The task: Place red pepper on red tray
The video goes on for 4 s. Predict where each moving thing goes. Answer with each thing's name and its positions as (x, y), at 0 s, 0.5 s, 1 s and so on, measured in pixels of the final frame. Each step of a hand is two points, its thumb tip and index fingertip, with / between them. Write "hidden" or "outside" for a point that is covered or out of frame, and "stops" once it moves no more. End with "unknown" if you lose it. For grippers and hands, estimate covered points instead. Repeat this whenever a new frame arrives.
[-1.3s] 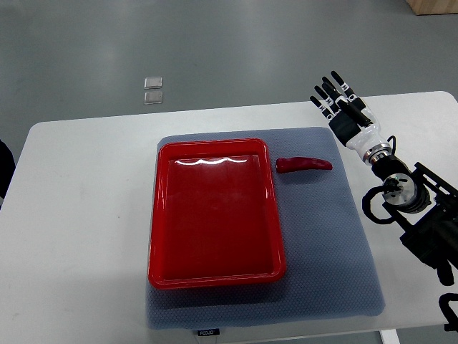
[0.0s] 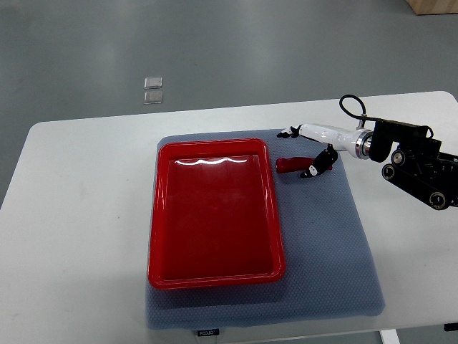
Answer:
red pepper: (303, 165) (309, 155) (314, 145) (306, 143) (246, 170) (221, 187) (219, 193) stops
black and white robot hand: (302, 176)/(278, 135) (307, 165)/(287, 134) (312, 154)/(296, 132) (304, 151)/(291, 136) (246, 178)/(232, 164) (223, 195)/(203, 172) (230, 181)/(209, 144) (275, 95)/(280, 57) (365, 90)/(357, 65)

